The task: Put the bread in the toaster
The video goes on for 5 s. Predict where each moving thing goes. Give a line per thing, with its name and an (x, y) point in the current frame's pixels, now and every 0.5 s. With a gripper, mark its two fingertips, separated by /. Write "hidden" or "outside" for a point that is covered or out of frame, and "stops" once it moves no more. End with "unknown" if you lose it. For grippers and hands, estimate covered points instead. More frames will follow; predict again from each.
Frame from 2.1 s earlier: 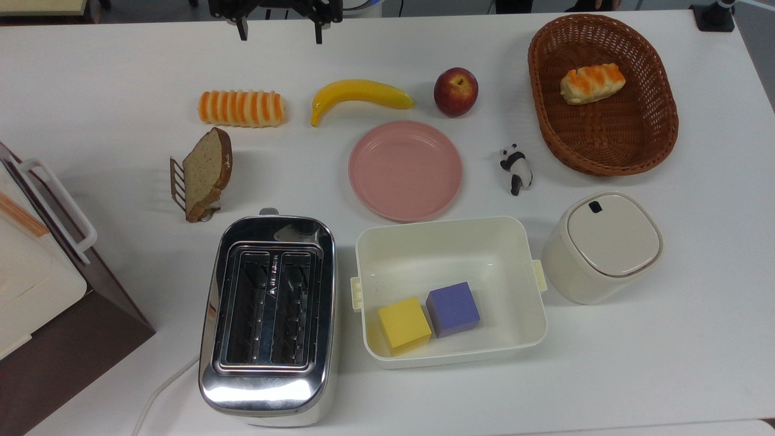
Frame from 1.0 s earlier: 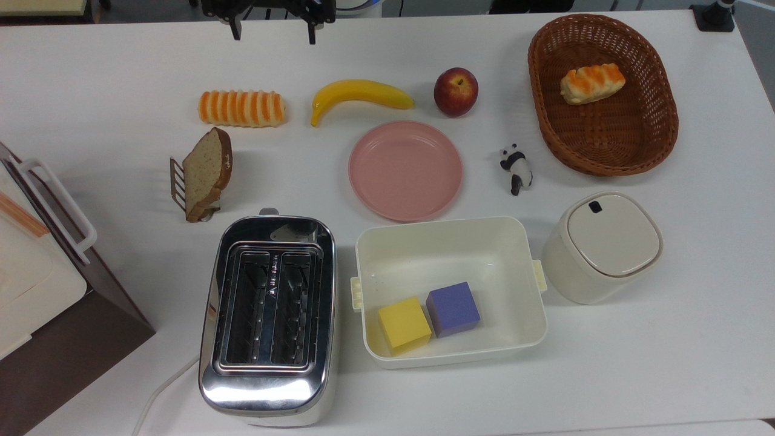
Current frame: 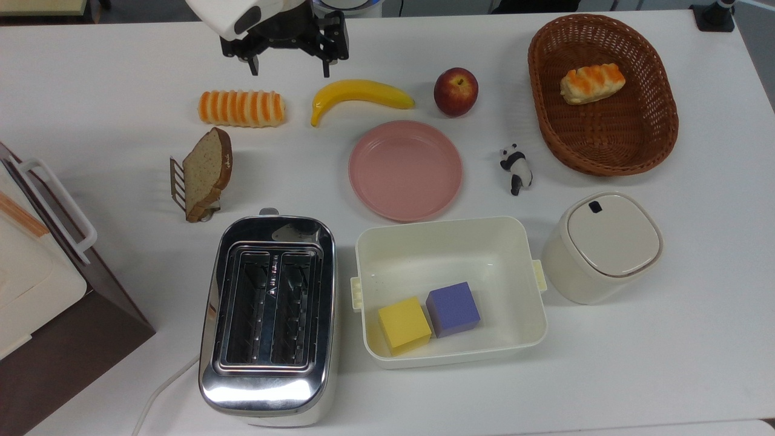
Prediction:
gripper: (259, 69)/(324, 71) (242, 79)/(309, 83) (198, 119)/(262, 122) (207, 147)/(262, 147) (215, 153)/(247, 153) (211, 154)/(216, 155) (206, 151)/(206, 151) (177, 139)/(202, 141) (171, 141)/(231, 144) (202, 159)/(244, 161) (203, 154)/(210, 154)

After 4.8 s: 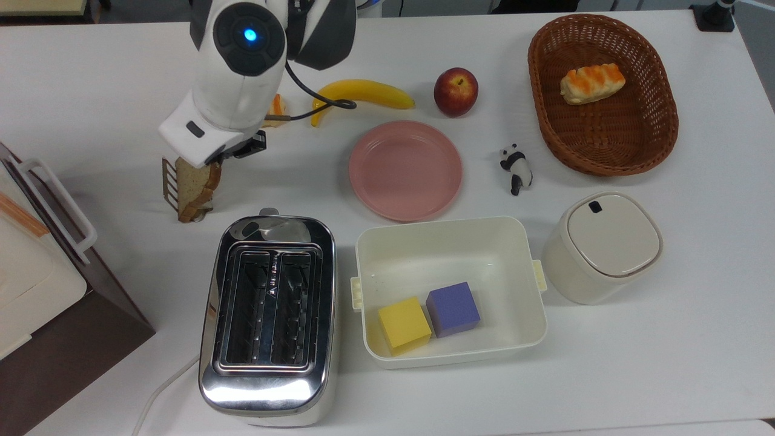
slice of brown bread: (199, 174) (185, 167) (180, 151) (200, 157) (212, 197) (259, 249) (292, 282) (296, 286) (298, 289) (299, 309) (299, 309)
gripper: (210, 158)/(219, 159) (190, 143)/(196, 144) (183, 114)/(190, 115) (217, 100)/(224, 100) (211, 149)/(219, 150) (262, 201)/(270, 202) (307, 237)/(314, 237) (303, 241)/(310, 241) (293, 231)/(326, 236) (261, 212)/(331, 222) (263, 154)/(330, 166)

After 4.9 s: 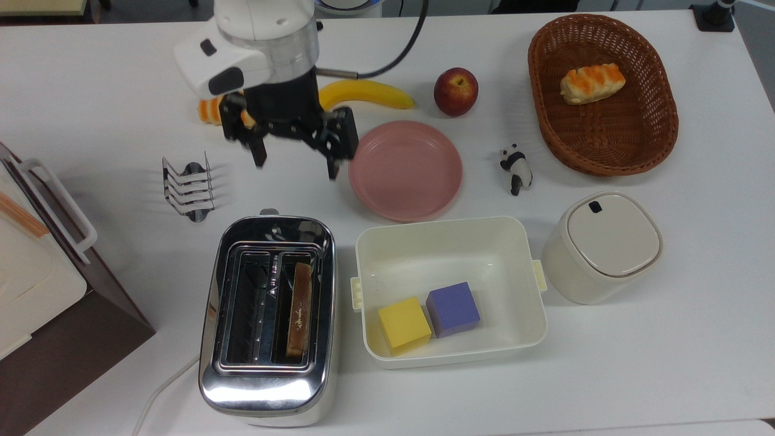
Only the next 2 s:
gripper: (265, 162)/(331, 174) (257, 103)/(322, 115) (268, 88)/(333, 93) (271, 76)/(336, 81) (272, 75)/(336, 80)

